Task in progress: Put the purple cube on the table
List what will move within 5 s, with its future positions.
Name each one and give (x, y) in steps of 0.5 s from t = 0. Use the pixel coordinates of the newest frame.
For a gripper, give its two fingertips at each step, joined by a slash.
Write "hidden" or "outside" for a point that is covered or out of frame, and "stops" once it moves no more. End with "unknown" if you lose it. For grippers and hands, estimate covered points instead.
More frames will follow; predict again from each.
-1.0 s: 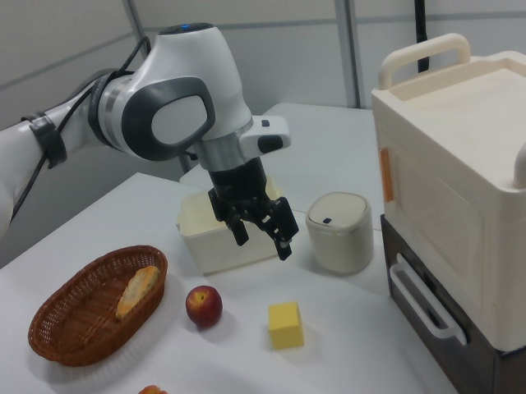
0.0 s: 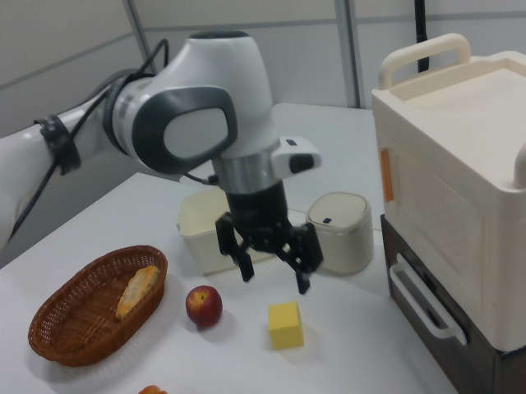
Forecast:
purple cube: hidden hidden hidden hidden hidden hidden (346, 389) (329, 378) (312, 366) (297, 355) (297, 355)
gripper: (303, 290)/(252, 279) (354, 376)/(289, 362) outside outside outside outside outside (313, 356)/(283, 354) (303, 338)/(257, 336) (288, 289)/(243, 292) (268, 272)/(230, 266)

